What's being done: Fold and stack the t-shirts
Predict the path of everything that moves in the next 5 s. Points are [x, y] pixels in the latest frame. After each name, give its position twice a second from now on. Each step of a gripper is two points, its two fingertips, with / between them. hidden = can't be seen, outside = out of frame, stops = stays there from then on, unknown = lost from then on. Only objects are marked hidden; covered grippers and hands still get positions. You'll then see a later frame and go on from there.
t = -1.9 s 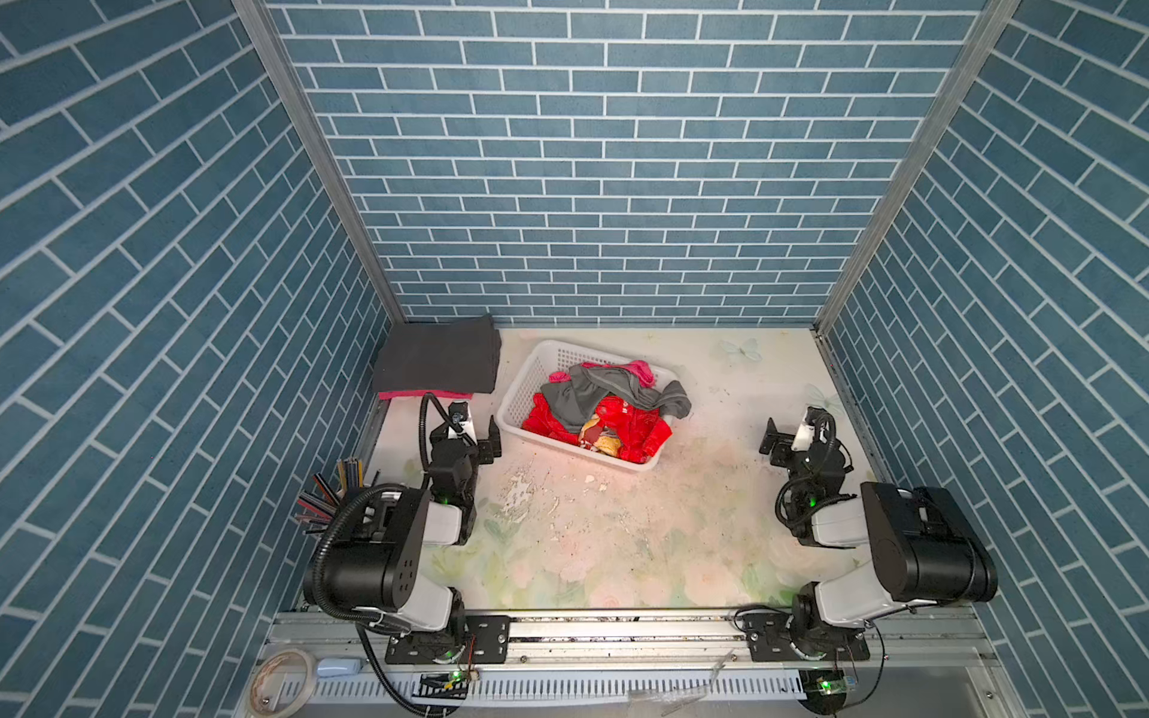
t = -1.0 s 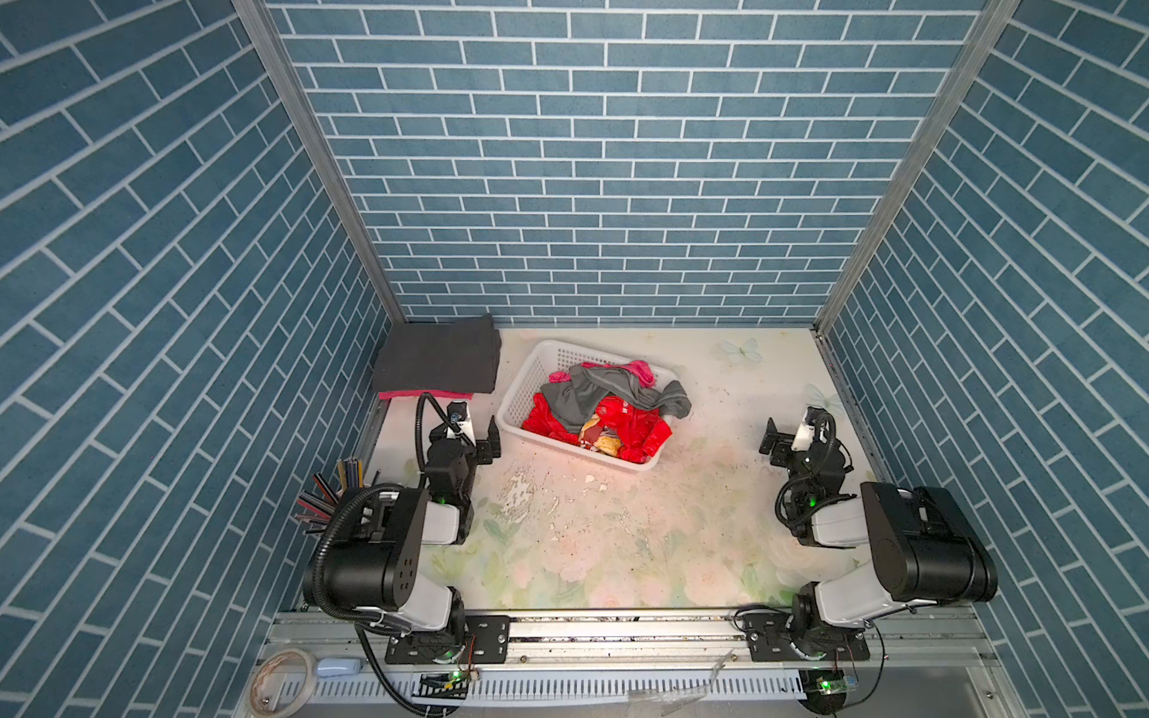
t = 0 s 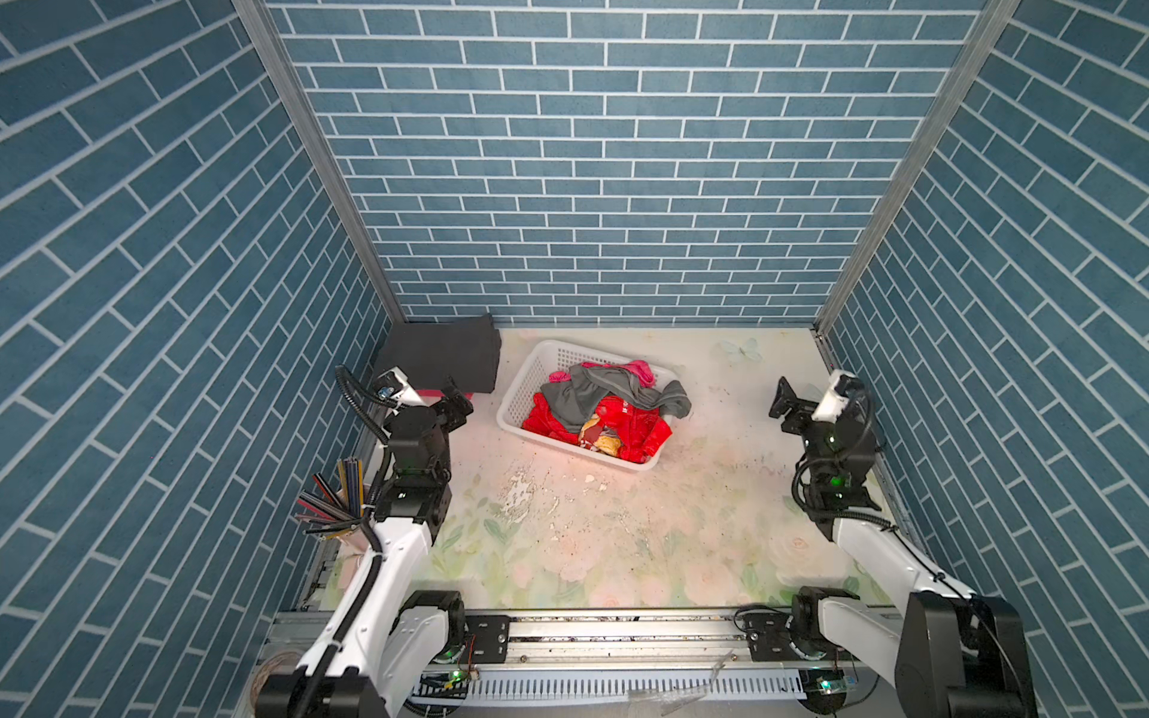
white plastic laundry basket: [589, 406] [589, 404] [595, 397] [663, 382] [663, 382] [697, 382] [755, 381] [804, 378] [814, 364] stops
grey t-shirt: [607, 391] [607, 390] [612, 386] [691, 395] [694, 396] [721, 391] [765, 381] [804, 370] [812, 358] [819, 358] [835, 368]
red printed t-shirt: [601, 427] [601, 425] [603, 419] [650, 400] [650, 400] [684, 400] [742, 400] [792, 397] [803, 382] stops
pink t-shirt: [610, 375] [610, 375] [619, 374] [700, 391] hidden hidden hidden [831, 379] [843, 369] [846, 368] hidden
robot's left gripper: [413, 398]/[451, 376] [515, 433]/[545, 418] [535, 439]/[564, 425] [557, 426]/[587, 415] [546, 413]/[578, 403] [525, 428]/[555, 415] [548, 430]/[582, 420] [585, 416]/[620, 411] [591, 404]/[628, 401] [593, 382]/[634, 383] [672, 371]/[713, 392]
robot's right gripper: [783, 379]/[826, 390] [625, 339]/[654, 322] [624, 360]/[634, 352] [709, 382]/[736, 370] [683, 332]/[728, 327] [596, 386]/[619, 382] [646, 394]/[651, 392] [747, 376]/[752, 374] [758, 362]/[762, 361] [746, 349]/[775, 344] [841, 355]/[878, 370]

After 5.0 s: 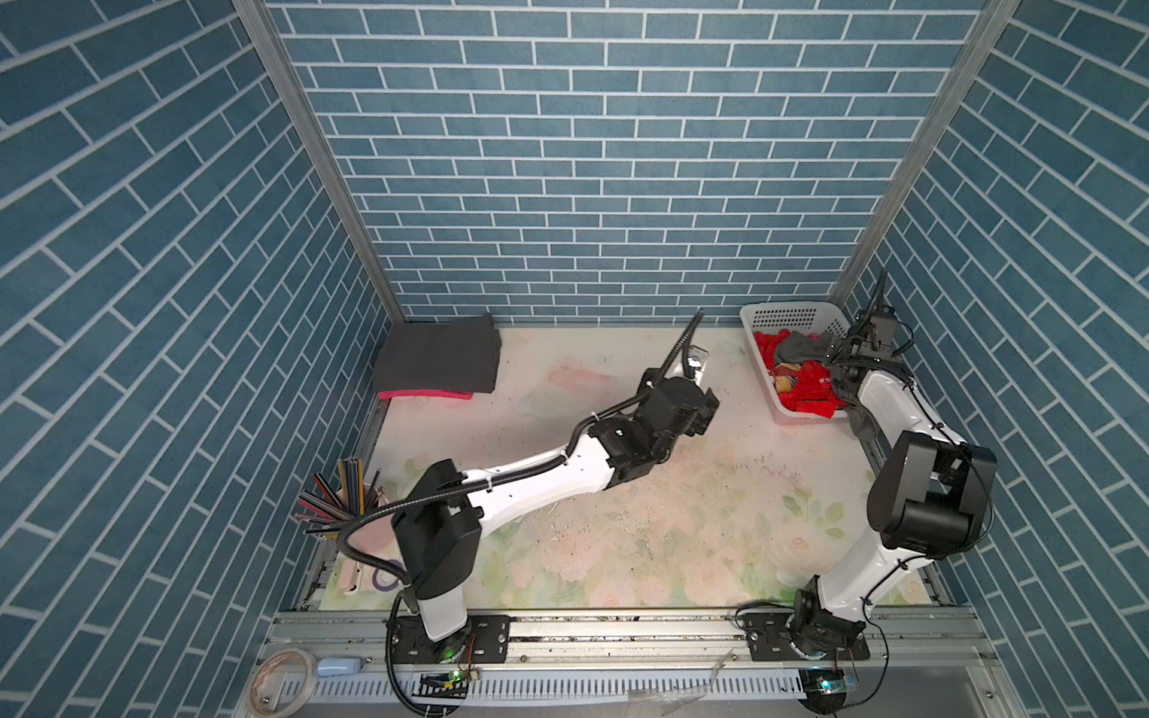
grey t-shirt: [835, 368] [838, 372] [838, 372] [838, 370] [835, 365] [814, 327] [728, 297] [654, 409] [641, 433] stops
robot's left gripper: [667, 370]/[708, 389] [689, 379]/[727, 403] [688, 383]/[726, 407] [684, 392]/[721, 416] [680, 395]/[717, 418] [667, 388]/[705, 408] [555, 363]/[596, 359] [525, 380]/[562, 370] [550, 449]/[582, 438] [557, 482]/[594, 482] [581, 468]/[582, 468]
robot's right gripper: [839, 350]/[877, 364] [842, 379]/[855, 386] [834, 369]/[852, 378] [844, 364]/[845, 364] [836, 369]/[851, 375] [839, 353]/[839, 353] [739, 213]/[739, 213] [720, 354]/[728, 355] [681, 411]/[719, 407] [666, 458]/[700, 455] [681, 445]/[682, 445]

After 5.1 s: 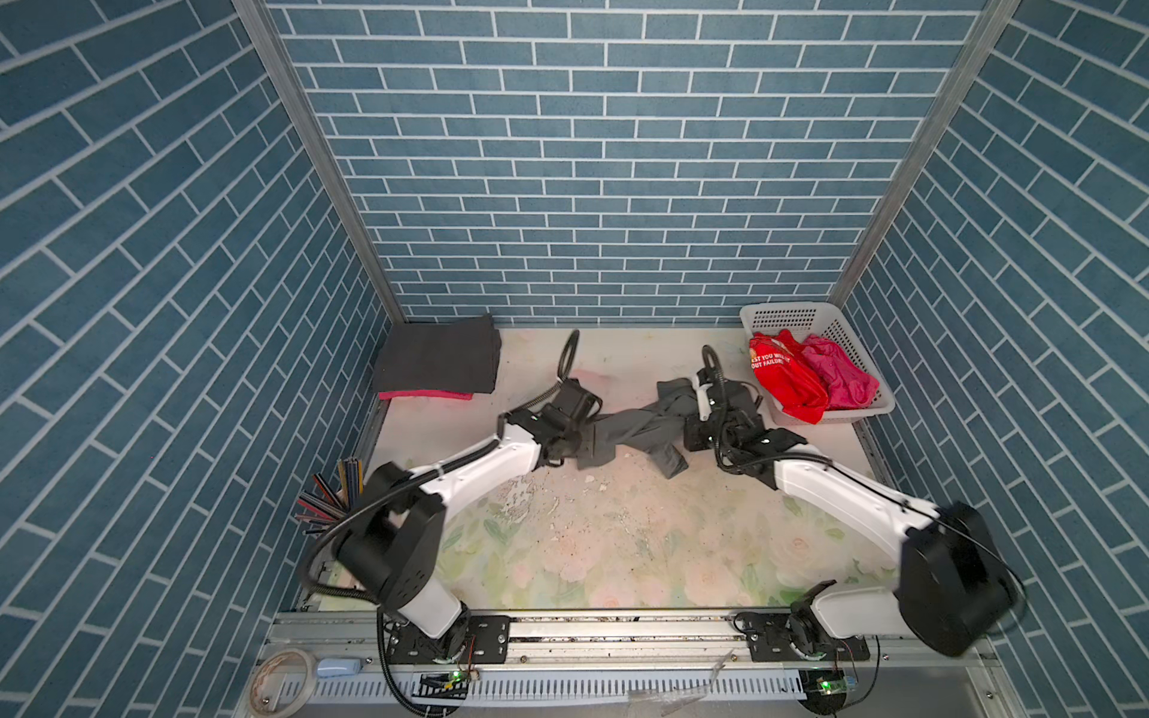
grey t-shirt: [648, 427] [621, 370] [610, 414] [610, 413] [612, 404] [613, 400] [607, 411] [606, 412] [601, 407] stops
robot's left gripper: [580, 439]/[581, 439] [504, 310]/[505, 310] [519, 376]/[520, 375] [523, 369]/[524, 369] [523, 368]/[524, 367] [506, 323]/[507, 322] [513, 376]/[514, 375] [513, 363]/[514, 363] [506, 370]/[530, 349] [514, 369]/[544, 351] [539, 423]/[569, 408]
robot's right gripper: [687, 420]/[687, 420] [724, 346]/[725, 346] [682, 414]/[712, 412] [637, 444]/[657, 442] [643, 433]/[643, 433] [718, 333]/[718, 333] [679, 423]/[679, 423] [648, 442]/[651, 442] [639, 405]/[655, 404] [643, 443]/[673, 438] [634, 442]/[638, 441]

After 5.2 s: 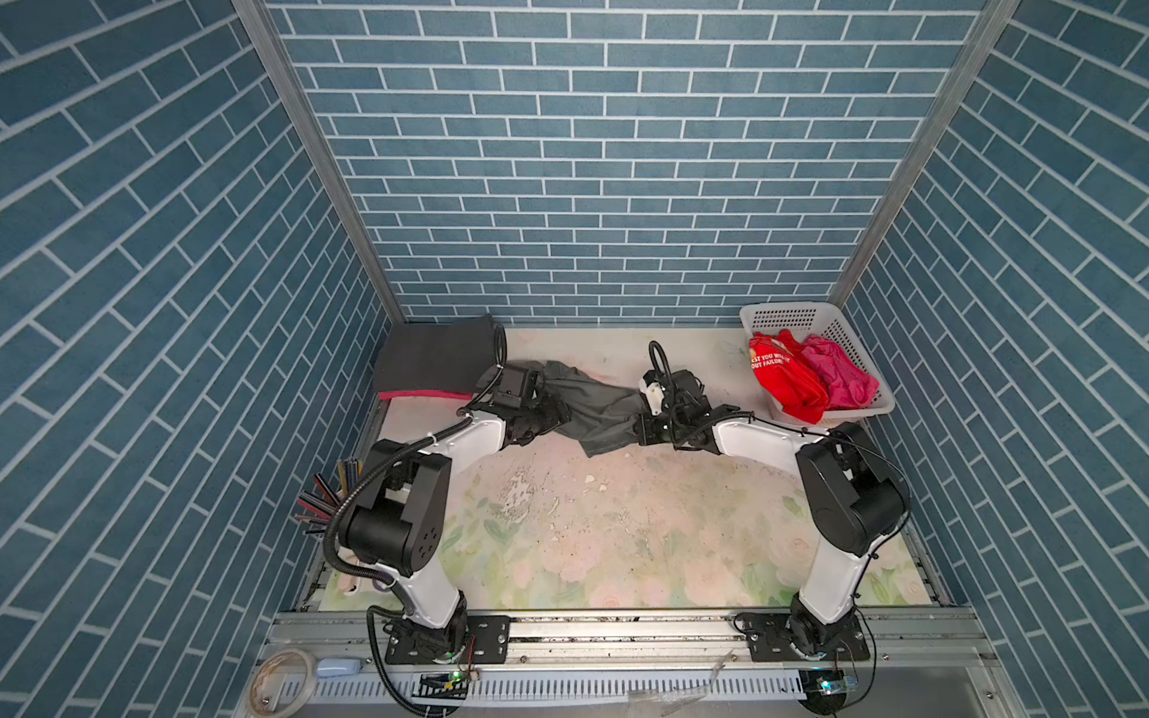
grey t-shirt: [594, 406] [592, 406] [604, 400] [628, 409] [642, 445] [641, 445] [642, 442] [643, 440] [636, 428] [612, 420] [605, 426]
robot's left gripper: [543, 427]/[571, 411] [573, 438]/[592, 420] [590, 393]/[591, 392] [620, 357]/[620, 357] [595, 437]/[619, 424] [603, 413]/[626, 405] [599, 418]/[626, 423] [619, 412]/[638, 418] [618, 349]/[618, 349] [551, 342]/[552, 342] [530, 350]/[531, 350]
robot's right gripper: [634, 428]/[634, 428] [629, 416]/[629, 416] [643, 394]/[643, 394] [673, 363]/[673, 363] [655, 378]/[655, 378] [657, 370]/[657, 370] [656, 362]/[656, 362] [653, 363]/[653, 363] [649, 335]/[649, 335] [628, 336]/[646, 332] [646, 404]/[676, 400]

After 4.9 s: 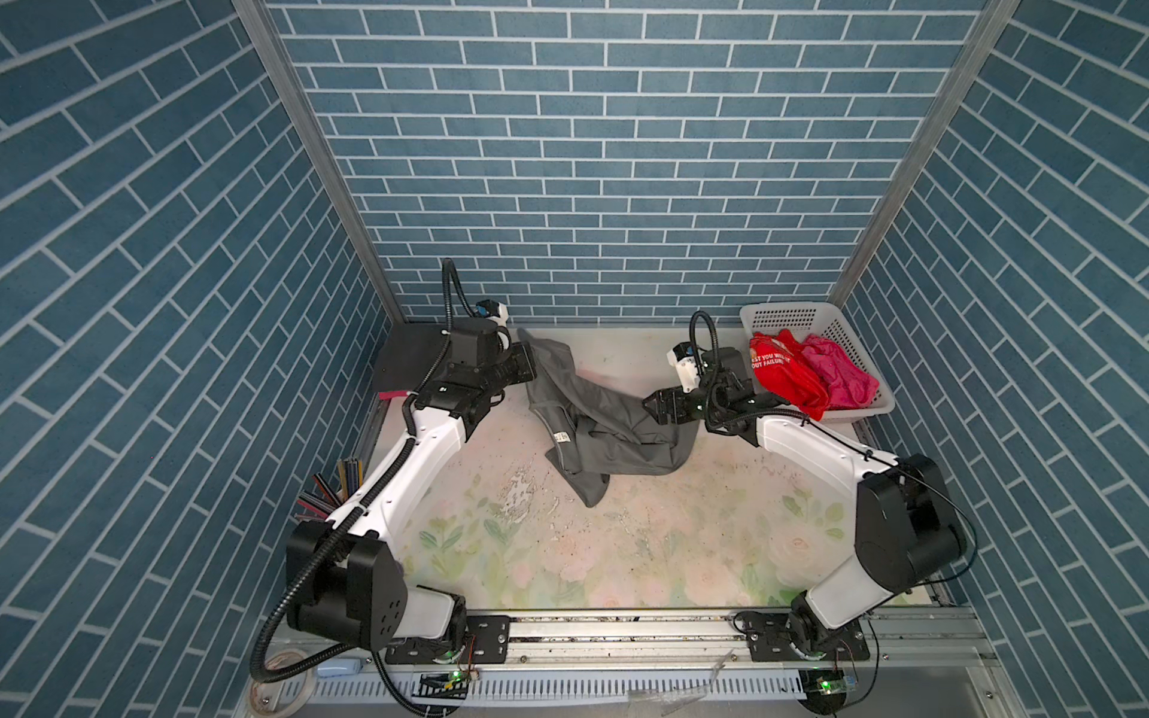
grey t-shirt: [605, 425] [605, 427] [605, 427] [602, 373] [613, 367] [618, 431] stops
robot's left gripper: [530, 350]/[531, 350] [529, 350]/[530, 350] [528, 351]/[529, 351] [493, 317]/[494, 316] [383, 265]/[384, 265] [490, 321]/[491, 321] [510, 355]/[522, 350] [510, 360]/[543, 347] [542, 411]/[579, 405] [567, 442]/[600, 435] [560, 449]/[592, 439]
robot's right gripper: [644, 402]/[673, 397] [677, 411]/[707, 411] [686, 415]/[691, 415] [720, 346]/[720, 346] [819, 289]/[820, 289] [743, 313]/[743, 313] [700, 331]/[725, 333] [702, 372]/[740, 377] [730, 461]/[769, 475] [739, 469]/[763, 479] [746, 464]/[751, 466]

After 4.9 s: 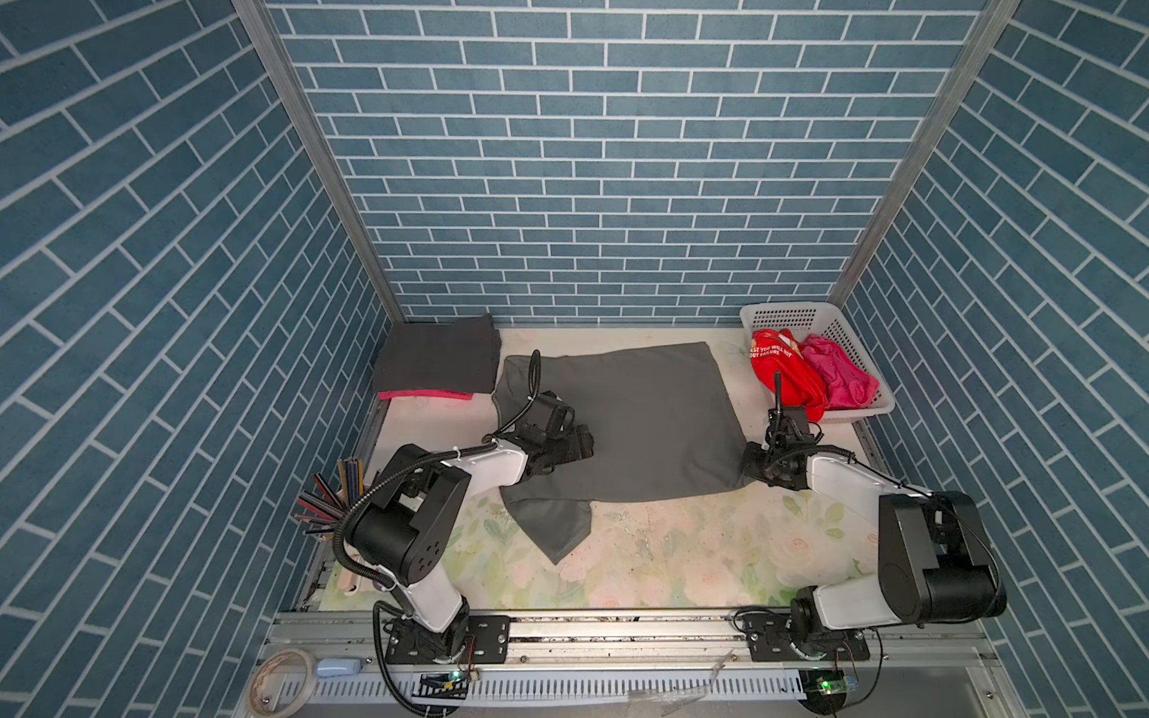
robot's left gripper: [562, 449]/[594, 440] [551, 445]/[582, 433] [548, 442]/[578, 430] [548, 443]/[579, 430] [550, 443]/[580, 431] [550, 443]/[580, 431] [561, 445]/[591, 433] [583, 440]/[612, 429] stops
robot's right gripper: [745, 464]/[753, 467] [743, 442]/[743, 442] [733, 432]/[758, 441] [738, 452]/[761, 461] [742, 463]/[751, 467] [764, 480]/[771, 484] [747, 455]/[763, 466] [759, 469]/[759, 469] [770, 474]/[785, 485] [743, 484]/[768, 507] [746, 474]/[757, 491]

